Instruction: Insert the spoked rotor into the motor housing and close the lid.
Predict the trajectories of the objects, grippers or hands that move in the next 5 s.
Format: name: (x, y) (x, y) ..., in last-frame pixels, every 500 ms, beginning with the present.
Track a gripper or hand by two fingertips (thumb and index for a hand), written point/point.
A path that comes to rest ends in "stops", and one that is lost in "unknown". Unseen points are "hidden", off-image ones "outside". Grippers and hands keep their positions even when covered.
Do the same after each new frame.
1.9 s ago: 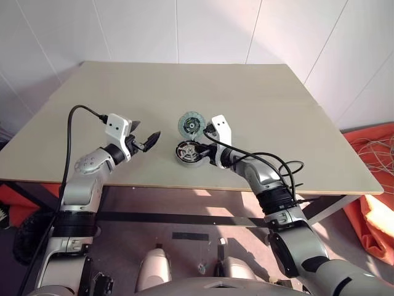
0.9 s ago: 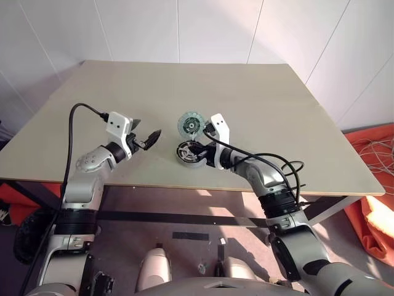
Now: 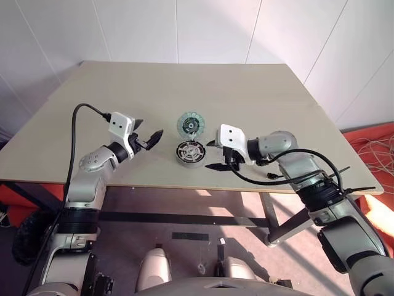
round motor lid: (191, 125) (191, 125) (191, 125) (191, 125) (191, 125) (192, 125) (197, 124) (201, 123) (205, 123) (212, 126) (217, 130)
left gripper: (143, 120)/(163, 129) (147, 121)/(166, 131) (151, 125)/(171, 135) stops
right gripper: (206, 145)/(204, 166) (201, 144)/(206, 169) (203, 154)/(211, 183) (201, 148)/(211, 174) (199, 147)/(209, 174) (195, 149)/(205, 177) (196, 147)/(206, 173) (197, 145)/(208, 169) (198, 144)/(208, 166) (197, 144)/(204, 165) (194, 141)/(194, 158)

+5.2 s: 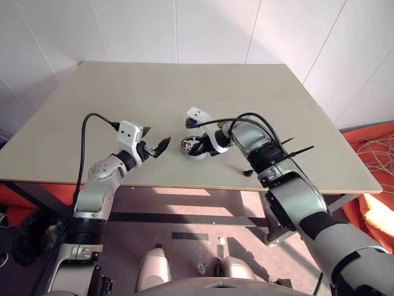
round motor lid: (219, 131) hidden hidden hidden (217, 136) (217, 135) (217, 135) (217, 135) (217, 135) (215, 136) (204, 140)
right gripper: (192, 138)/(188, 154) (189, 140)/(184, 150) (185, 141)/(181, 151) (174, 128)/(165, 141) (181, 110)/(171, 124) (223, 87)/(219, 97) (257, 70)/(258, 77) (250, 94)/(249, 102) (243, 118)/(240, 127) (231, 131)/(227, 139) (218, 133)/(213, 143)
human hand: outside outside outside outside (36, 204)/(55, 215) (40, 206)/(57, 215) (41, 209)/(56, 216) (43, 208)/(57, 215) (44, 208)/(59, 213) (41, 208)/(55, 215) outside

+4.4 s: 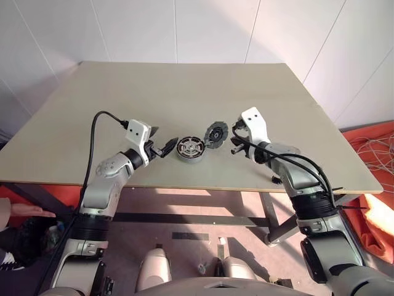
round motor lid: (217, 135) (207, 139) (196, 143) (190, 145) (190, 144) (191, 144) (191, 144) (191, 144) (191, 144) stops
left gripper: (159, 127)/(179, 138) (158, 127)/(177, 137) (156, 127)/(176, 137) (154, 127)/(173, 137) (146, 127)/(166, 137) (134, 129)/(153, 137) (136, 130)/(156, 139) (139, 132)/(158, 141) stops
right gripper: (234, 130)/(230, 139) (221, 132)/(216, 142) (208, 134)/(202, 145) (202, 134)/(194, 146) (206, 130)/(195, 141) (199, 136)/(185, 148) (199, 135)/(185, 147) (198, 135)/(185, 146) (198, 135)/(185, 146) (197, 136)/(184, 149) (196, 138)/(183, 151)

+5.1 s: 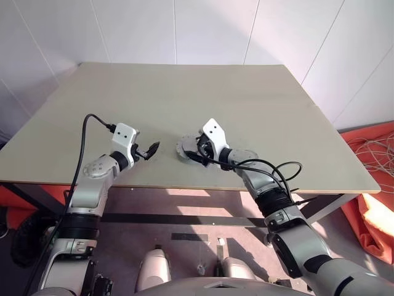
round motor lid: (190, 147) (189, 147) (187, 147) (185, 148) stops
left gripper: (140, 132)/(159, 142) (139, 133)/(159, 142) (139, 133)/(159, 143) (139, 133)/(159, 143) (139, 133)/(159, 142) (139, 133)/(159, 142) (139, 133)/(159, 142) (140, 133)/(160, 143) (149, 135)/(168, 142) (164, 140)/(178, 144) (169, 142)/(176, 145)
right gripper: (196, 138)/(183, 151) (195, 138)/(182, 151) (194, 138)/(181, 151) (191, 138)/(179, 152) (190, 138)/(179, 152) (190, 138)/(179, 152) (186, 138)/(175, 152) stops

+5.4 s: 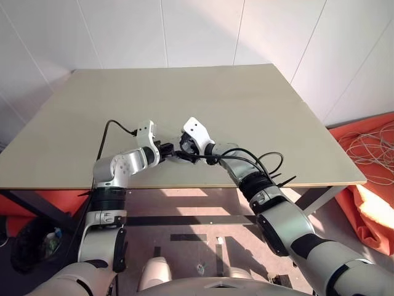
round silver motor housing: (183, 150) (183, 150) (185, 149) (185, 149) (185, 148) (185, 147) (185, 147) (184, 146) (182, 145) (179, 142) (178, 141)
round motor lid: (183, 147) (183, 147) (185, 146) (185, 145) (185, 144) (185, 144) (185, 143) (184, 142) (181, 141) (176, 139) (175, 138)
right gripper: (183, 136)/(174, 152) (183, 136)/(174, 152) (189, 135)/(176, 151) (193, 134)/(177, 149) (198, 136)/(189, 145) (203, 138)/(201, 141) (196, 138)/(197, 142) (183, 138)/(188, 145) (176, 137)/(182, 147) stops

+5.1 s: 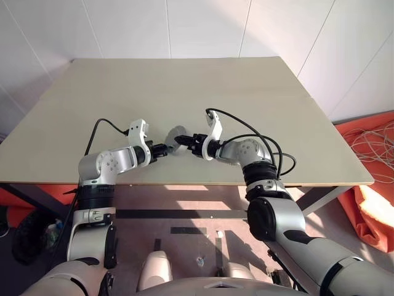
round silver motor housing: (178, 141) (180, 138) (182, 136) (187, 124) (182, 104) (177, 102) (177, 104) (171, 110) (169, 113) stops
round motor lid: (175, 138) (177, 134) (179, 131) (186, 119) (181, 97) (177, 97) (176, 99) (171, 104) (169, 108) stops
left gripper: (166, 145)/(169, 150) (165, 142)/(166, 147) (165, 140)/(165, 147) (165, 138)/(164, 146) (152, 115)/(151, 120) (156, 114)/(155, 122) (156, 103)/(157, 121) (153, 92)/(160, 113) (166, 102)/(170, 122) (166, 103)/(170, 124) (164, 104)/(166, 123)
right gripper: (174, 139)/(182, 146) (175, 133)/(183, 142) (178, 130)/(184, 139) (188, 116)/(190, 128) (185, 94)/(185, 109) (182, 93)/(181, 109) (180, 95)/(180, 111) (175, 101)/(176, 116) (171, 104)/(173, 119) stops

